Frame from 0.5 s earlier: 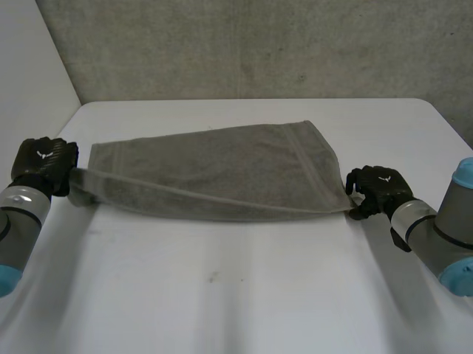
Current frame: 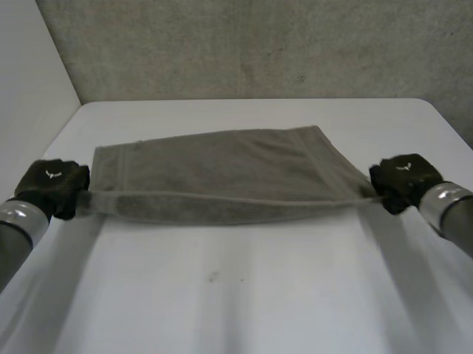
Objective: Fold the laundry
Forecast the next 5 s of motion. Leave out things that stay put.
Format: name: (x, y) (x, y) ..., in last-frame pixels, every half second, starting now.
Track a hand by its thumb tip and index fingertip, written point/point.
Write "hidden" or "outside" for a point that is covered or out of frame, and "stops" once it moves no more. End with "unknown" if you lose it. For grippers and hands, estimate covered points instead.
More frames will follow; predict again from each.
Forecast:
gray towel: (228, 178) (240, 192) (252, 206) (256, 210) (258, 212) (258, 212) (285, 216) (310, 223) (259, 223) (257, 224) (255, 222)
left robot hand: (77, 205)/(85, 189) (96, 187)/(103, 173) (115, 169)/(122, 157) (111, 170)/(127, 118) (120, 187)/(133, 116) (128, 198)/(137, 127) (126, 199)/(136, 128) (126, 195)/(135, 122) (130, 195)/(141, 121) (161, 214)/(179, 138) (165, 219)/(182, 143)
right robot hand: (385, 204)/(377, 192) (378, 184)/(371, 171) (371, 164)/(364, 151) (386, 173)/(375, 125) (400, 222)/(386, 176) (407, 245)/(395, 219) (448, 230)/(436, 212) (367, 151)/(353, 129) (207, 258)/(190, 234) (315, 263)/(292, 206) (315, 240)/(305, 219)

